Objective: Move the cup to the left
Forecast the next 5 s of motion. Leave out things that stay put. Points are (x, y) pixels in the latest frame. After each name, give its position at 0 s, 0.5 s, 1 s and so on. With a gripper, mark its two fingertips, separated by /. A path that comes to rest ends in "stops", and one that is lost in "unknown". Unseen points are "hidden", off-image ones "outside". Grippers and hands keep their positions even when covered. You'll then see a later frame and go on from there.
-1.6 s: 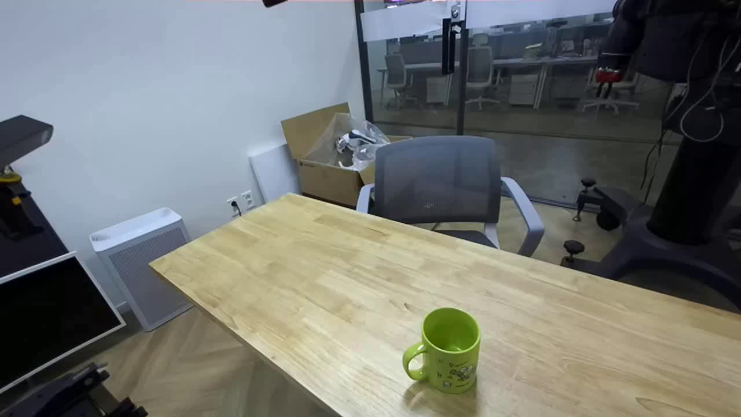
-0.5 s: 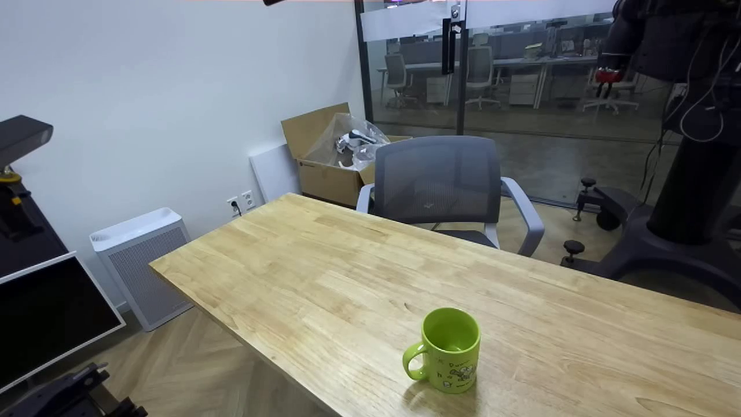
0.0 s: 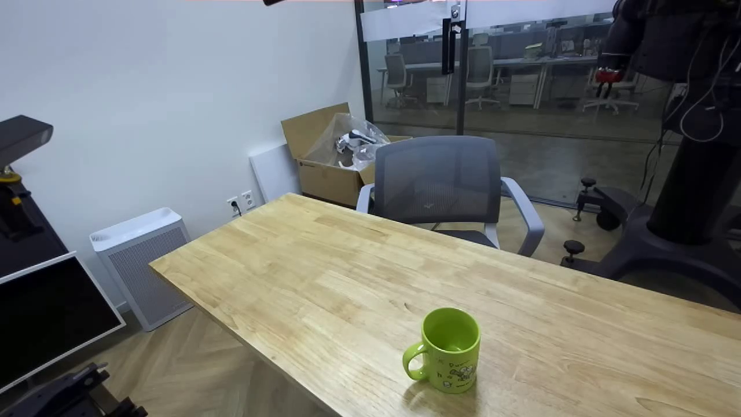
gripper: outside outside outside/(299, 12) (418, 56)/(337, 53) (497, 200)/(409, 163) (632, 299)/(506, 245) (666, 317)/(539, 259) (585, 277)/(499, 231) (583, 274)/(497, 229) (583, 274)/(497, 229) (570, 283)/(490, 240)

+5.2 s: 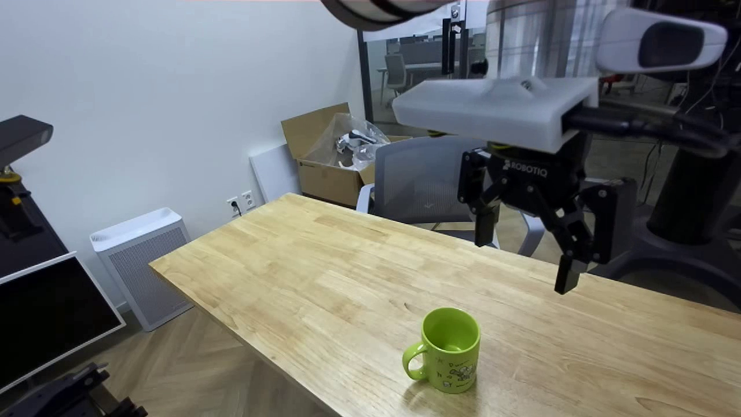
gripper: (564, 287)/(488, 246) (546, 304)/(479, 267) (526, 319)/(469, 282) (501, 307)/(453, 274) (498, 309)/(451, 276) (496, 326)/(450, 290) (494, 360)/(449, 319) (494, 361)/(448, 320) (496, 363)/(450, 322) (505, 367)/(458, 326) (502, 381)/(459, 340)

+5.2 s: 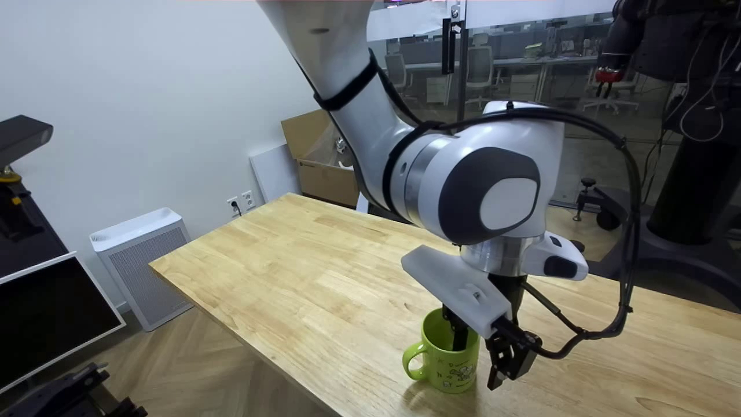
green mug: (447, 351) (448, 355) (458, 343) (468, 329) (458, 314) (431, 299) (421, 300) (411, 300) (403, 301) stops
gripper: (494, 385)/(460, 352) (475, 385)/(465, 375) (477, 379)/(472, 375) (496, 352)/(491, 348) (484, 333)/(479, 329) (453, 316)/(448, 313) (429, 311)/(425, 308) (422, 313)/(418, 311) (432, 320)/(415, 310) (450, 323)/(413, 303) (460, 288)/(420, 273)

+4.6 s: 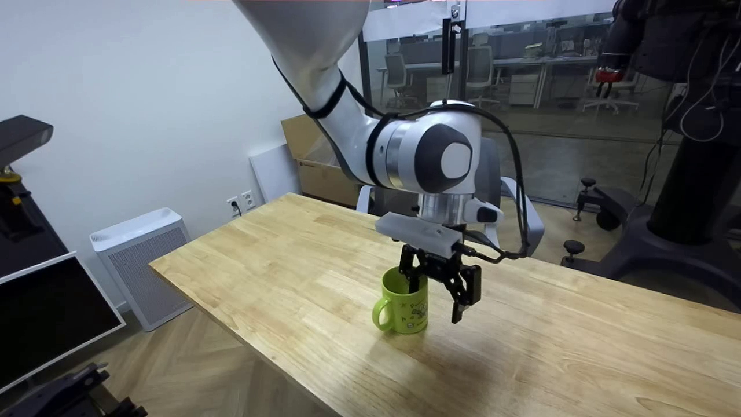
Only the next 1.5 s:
gripper: (454, 320)/(415, 299) (461, 280)/(420, 266) (470, 251)/(428, 240) (472, 249)/(430, 239)

